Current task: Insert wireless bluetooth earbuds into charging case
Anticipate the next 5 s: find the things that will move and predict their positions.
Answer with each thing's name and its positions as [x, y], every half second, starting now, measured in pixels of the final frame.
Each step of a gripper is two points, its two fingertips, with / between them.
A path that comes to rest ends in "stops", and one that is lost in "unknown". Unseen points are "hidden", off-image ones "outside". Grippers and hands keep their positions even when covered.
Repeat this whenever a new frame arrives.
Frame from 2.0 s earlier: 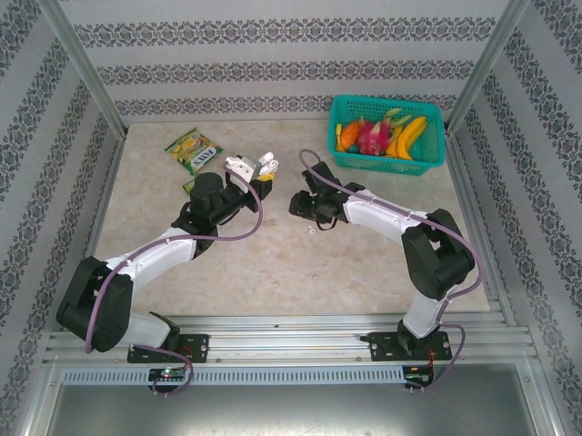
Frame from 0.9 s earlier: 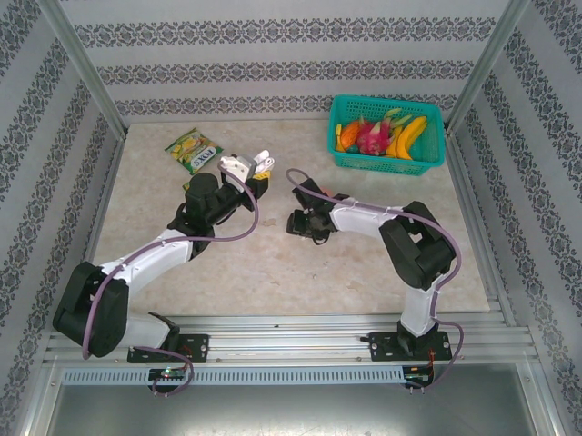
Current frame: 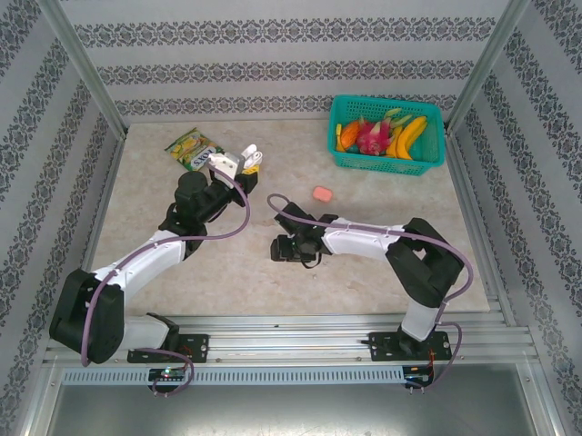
white earbud charging case: [251, 157] [249, 156] [248, 156] [247, 156] [246, 155] [243, 155] [239, 155] stops
robot's left gripper: [253, 162]/[259, 166] [251, 162]/[257, 166] [251, 162]/[257, 166] [251, 162]/[257, 166] [249, 161]/[255, 165] [243, 161]/[249, 165] stops
robot's right gripper: [276, 254]/[291, 255] [278, 249]/[293, 251] [291, 240]/[305, 243] [303, 235]/[318, 239] [298, 232]/[312, 240] [295, 234]/[309, 242] [295, 237]/[306, 243] [296, 240]/[305, 242] [293, 241]/[306, 242] [293, 238]/[307, 241] [295, 232]/[307, 235]

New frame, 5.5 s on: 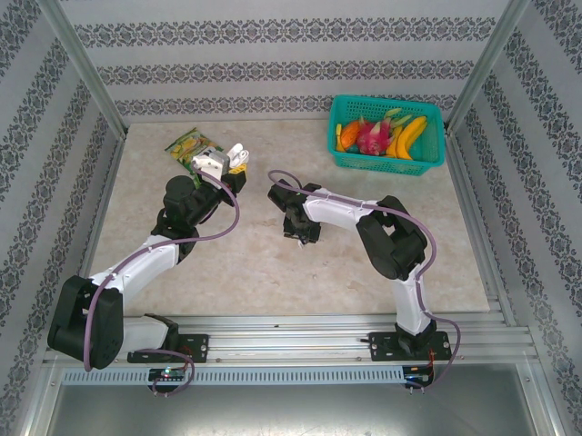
white earbud charging case: [237, 155] [237, 155] [237, 156] [237, 156] [237, 156] [237, 156] [237, 156] [236, 156] [238, 158] [250, 160] [269, 156]
robot's left gripper: [240, 161]/[246, 165] [240, 162]/[246, 165] [240, 163]/[246, 166] [240, 163]/[246, 166] [240, 163]/[246, 166] [240, 163]/[246, 166] [240, 163]/[246, 166] [239, 162]/[245, 165] [240, 164]/[246, 168] [251, 166]/[256, 170] [275, 163]/[279, 169]
robot's right gripper: [295, 234]/[308, 237] [296, 236]/[308, 239] [294, 237]/[307, 240] [295, 238]/[306, 240] [294, 239]/[305, 241] [294, 239]/[304, 242] [296, 239]/[303, 241] [301, 234]/[309, 236] [311, 211]/[319, 213] [315, 163]/[323, 165] [301, 143]/[308, 142]

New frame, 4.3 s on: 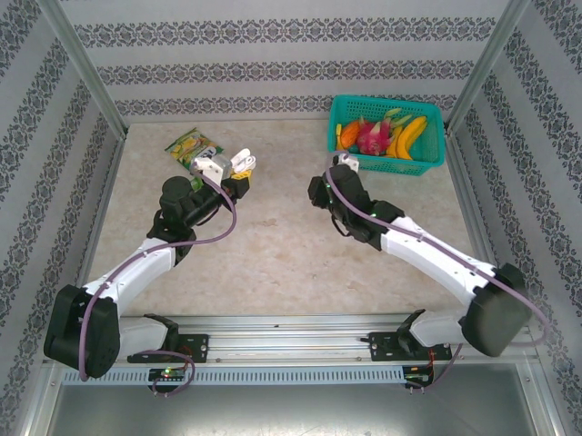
white earbud charging case: [243, 161] [261, 158] [282, 154] [289, 150] [292, 150] [293, 150] [294, 150] [294, 152] [294, 153] [294, 154] [293, 159]
robot's left gripper: [246, 167]/[251, 171] [265, 164]/[269, 169] [286, 161]/[290, 167] [294, 156]/[298, 162] [296, 158]/[301, 163] [299, 158]/[304, 164] [298, 160]/[303, 165] [298, 161]/[302, 167] [297, 161]/[302, 166] [297, 162]/[301, 167] [296, 167]/[300, 172]
robot's right gripper: [314, 183]/[323, 185] [308, 151]/[316, 151] [292, 140]/[298, 138] [289, 142]/[294, 141] [287, 144]/[294, 142] [288, 145]/[295, 143] [289, 147]/[295, 146] [289, 150]/[295, 148] [291, 154]/[297, 152] [288, 156]/[295, 153] [288, 159]/[300, 155]

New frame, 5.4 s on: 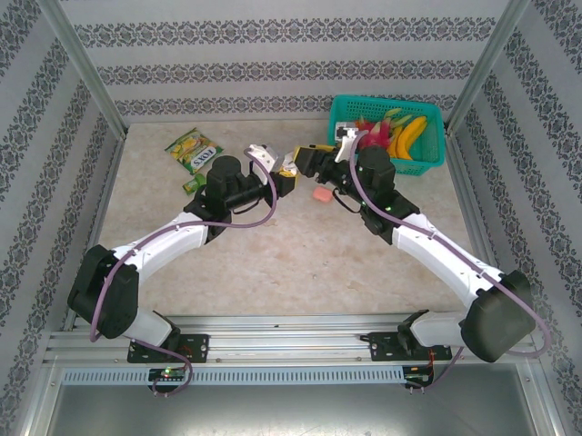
white earbud charging case: [291, 164] [292, 163] [294, 161] [293, 162] [293, 161] [294, 166] [296, 171] [298, 176] [300, 181] [301, 183] [294, 189]
robot's left gripper: [296, 169]/[300, 174] [296, 169]/[300, 174] [297, 169]/[301, 174] [296, 170]/[300, 176] [296, 170]/[300, 175] [299, 176]/[303, 181] [300, 177]/[304, 182] [301, 188]/[304, 194] [303, 191]/[306, 197] [301, 188]/[305, 193] [294, 192]/[298, 193]
robot's right gripper: [295, 148]/[309, 147] [306, 157]/[316, 160] [296, 175]/[300, 177] [293, 177]/[296, 179] [293, 174]/[297, 176] [295, 158]/[298, 160] [302, 154]/[306, 155] [304, 145]/[308, 147] [293, 165]/[296, 166] [319, 178]/[324, 179] [339, 206]/[346, 209]

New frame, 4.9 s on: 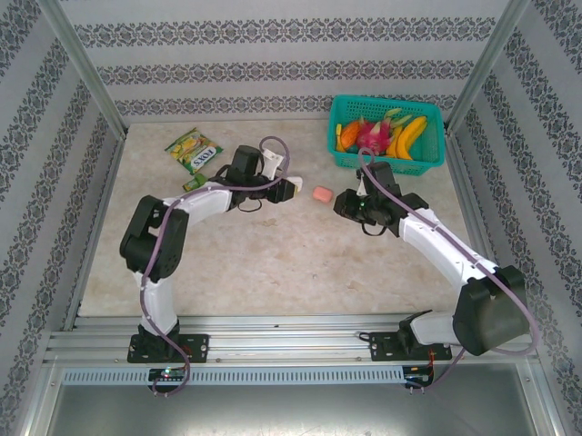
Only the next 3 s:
white earbud charging case: [294, 184] [295, 205] stops
robot's left gripper: [294, 188]/[298, 189] [295, 211]/[299, 210] [283, 209]/[303, 205] [235, 179]/[260, 178] [193, 196]/[224, 203] [182, 196]/[213, 202] [178, 206]/[208, 209]
robot's right gripper: [337, 204]/[343, 206] [340, 203]/[347, 206] [338, 198]/[355, 206] [367, 186]/[398, 197] [389, 201]/[422, 206] [380, 200]/[412, 202] [384, 197]/[416, 200]

